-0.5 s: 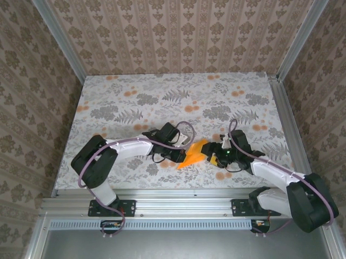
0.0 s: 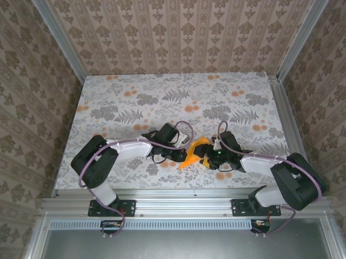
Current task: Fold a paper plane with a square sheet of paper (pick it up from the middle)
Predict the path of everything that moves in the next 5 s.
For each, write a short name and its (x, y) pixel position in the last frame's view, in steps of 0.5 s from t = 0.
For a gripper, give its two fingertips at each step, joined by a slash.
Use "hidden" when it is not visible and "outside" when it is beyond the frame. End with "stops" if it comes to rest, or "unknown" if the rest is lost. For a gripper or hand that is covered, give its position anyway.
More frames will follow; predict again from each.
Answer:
orange folded paper: (196, 153) (195, 152) (195, 151) (194, 149) (193, 145) (192, 142) (190, 144) (188, 148) (187, 149) (188, 147) (188, 145)
robot's left gripper: (185, 158)/(185, 158) (185, 158)/(186, 158) (187, 157)/(187, 157) (186, 157)/(186, 157) (185, 157)/(185, 157) (179, 153)/(184, 154) (167, 152)/(172, 153) (163, 154)/(169, 155) (163, 156)/(169, 156) (159, 140)/(168, 142) (124, 124)/(142, 126)
robot's right gripper: (192, 154)/(200, 162) (188, 152)/(195, 159) (189, 154)/(193, 159) (188, 155)/(191, 157) (188, 157)/(190, 158) (191, 152)/(192, 152) (189, 153)/(191, 153) (187, 155)/(191, 154) (185, 155)/(189, 153) (187, 144)/(195, 142) (206, 132)/(220, 130)

